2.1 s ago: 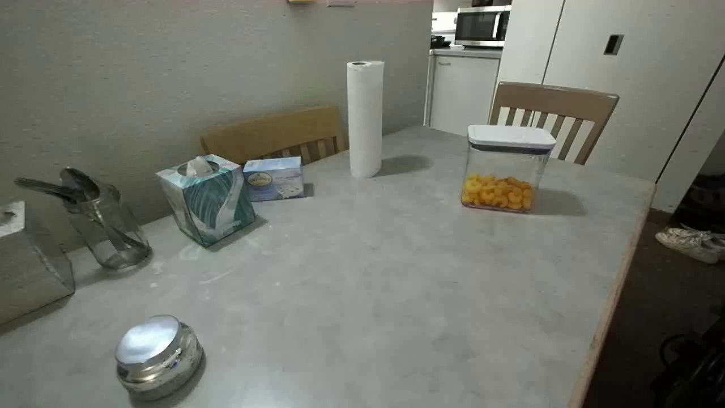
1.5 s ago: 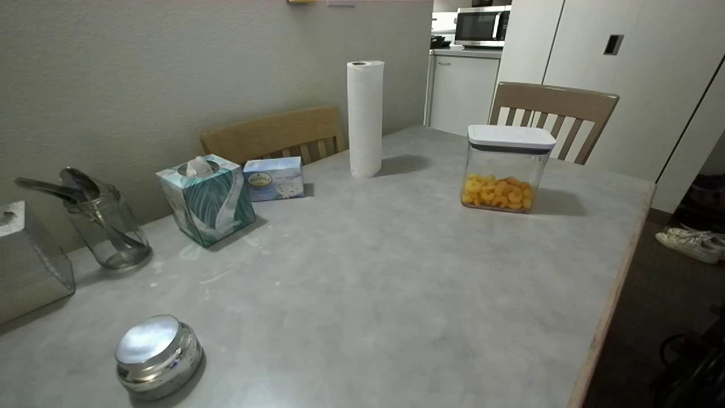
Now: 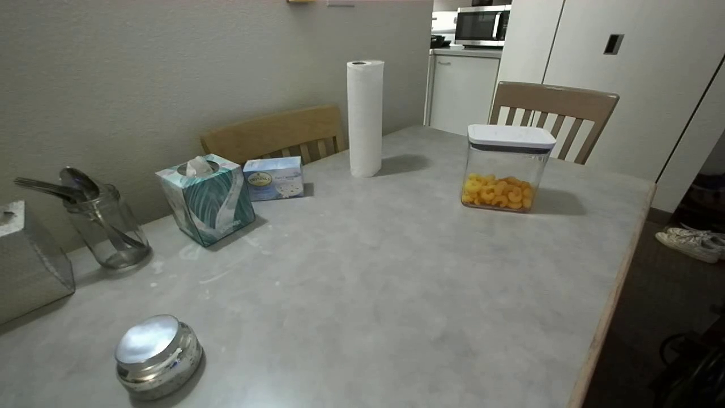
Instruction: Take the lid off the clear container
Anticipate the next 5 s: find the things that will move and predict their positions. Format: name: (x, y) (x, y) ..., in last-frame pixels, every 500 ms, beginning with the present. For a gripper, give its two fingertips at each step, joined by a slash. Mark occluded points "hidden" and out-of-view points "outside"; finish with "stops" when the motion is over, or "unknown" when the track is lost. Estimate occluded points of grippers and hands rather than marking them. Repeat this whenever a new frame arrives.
gripper: outside outside (590, 8)/(638, 2) (565, 35)/(587, 40) (565, 44)/(582, 48) (552, 57)/(567, 64) (519, 85)/(526, 92) (515, 104)/(516, 105) (518, 124)/(518, 124) (507, 129)/(507, 130) (506, 135)/(506, 135)

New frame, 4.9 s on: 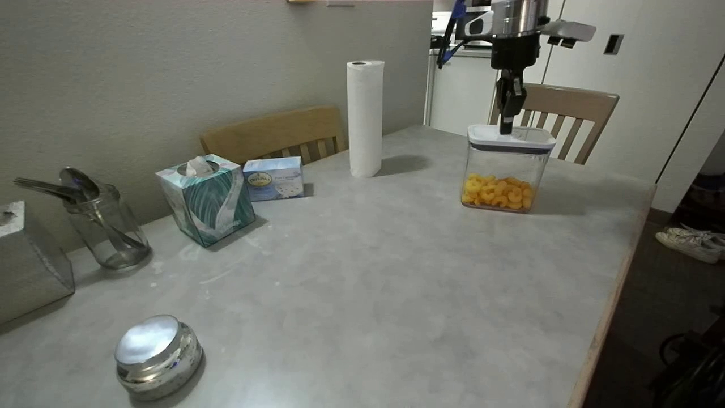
white container lid: (511, 138) (511, 138) (506, 137) (506, 137) (506, 137) (506, 137) (506, 137) (506, 138) (500, 131) (491, 122) (481, 138)
gripper: (505, 132)/(505, 133) (504, 132)/(504, 132) (490, 98)/(490, 98) (499, 107)/(500, 108) (505, 123)/(514, 131) (505, 121)/(517, 133) (506, 124)/(513, 134) (507, 129)/(511, 136) (502, 113)/(506, 120) (492, 91)/(496, 95) (482, 126)/(485, 130)

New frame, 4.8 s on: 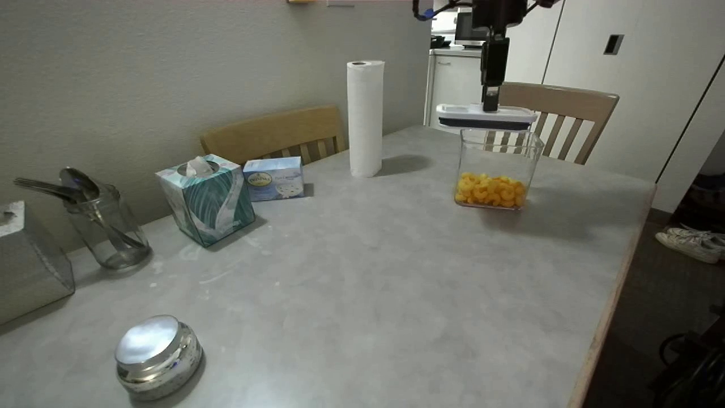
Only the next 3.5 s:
white container lid: (486, 117) (473, 167) (464, 196) (452, 213) (439, 212) (437, 219) stops
gripper: (487, 107)/(490, 110) (471, 157)/(475, 165) (460, 194)/(465, 204) (453, 202)/(456, 213) (439, 196)/(438, 208) (438, 192)/(434, 210) (443, 180)/(441, 200) (481, 122)/(494, 127)

